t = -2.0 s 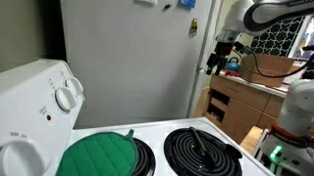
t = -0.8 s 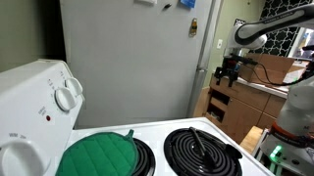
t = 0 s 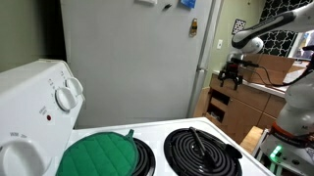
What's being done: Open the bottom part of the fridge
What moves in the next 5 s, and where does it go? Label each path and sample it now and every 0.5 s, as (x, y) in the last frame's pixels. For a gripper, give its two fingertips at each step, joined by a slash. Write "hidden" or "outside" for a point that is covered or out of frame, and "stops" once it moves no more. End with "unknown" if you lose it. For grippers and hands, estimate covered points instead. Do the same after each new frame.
gripper: (234, 90)/(222, 87) (231, 87)/(217, 83) (227, 86)/(214, 81) (224, 83)/(211, 78) (217, 79)/(205, 75) (210, 73)/(200, 72) (209, 75)/(199, 74) (209, 76)/(199, 76) (208, 76)/(199, 75) (208, 76)/(199, 76) (203, 76)/(197, 75)

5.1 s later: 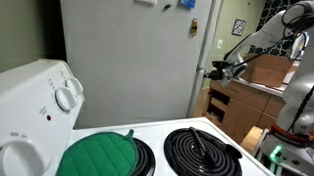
white lower fridge door: (196, 101) (196, 101) (196, 101) (198, 101) (201, 101) (202, 101) (203, 101) (204, 101) stops
gripper: (202, 76)/(197, 76) (199, 77)/(199, 77) (199, 77)/(199, 77) (205, 79)/(205, 79) (209, 79)/(208, 79) (210, 80)/(207, 77) (212, 80)/(208, 76) (214, 81)/(212, 76) (216, 81)/(214, 76) (217, 81)/(215, 75) (219, 80)/(218, 72)

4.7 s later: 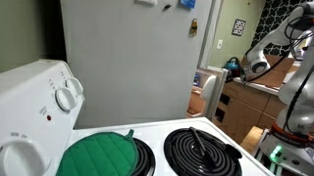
gripper: (218, 80)/(216, 73) (220, 79)/(219, 71) (222, 80)/(220, 71) (223, 80)/(221, 71) (225, 81)/(222, 72) (229, 82)/(225, 73) (235, 80)/(230, 72) (246, 81)/(240, 73) (252, 77)/(247, 68) (251, 78)/(246, 69) (252, 74)/(247, 66)

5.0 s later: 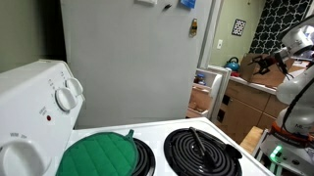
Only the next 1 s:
gripper: (252, 74)/(247, 66) (250, 70)/(246, 62) (256, 68)/(252, 59)

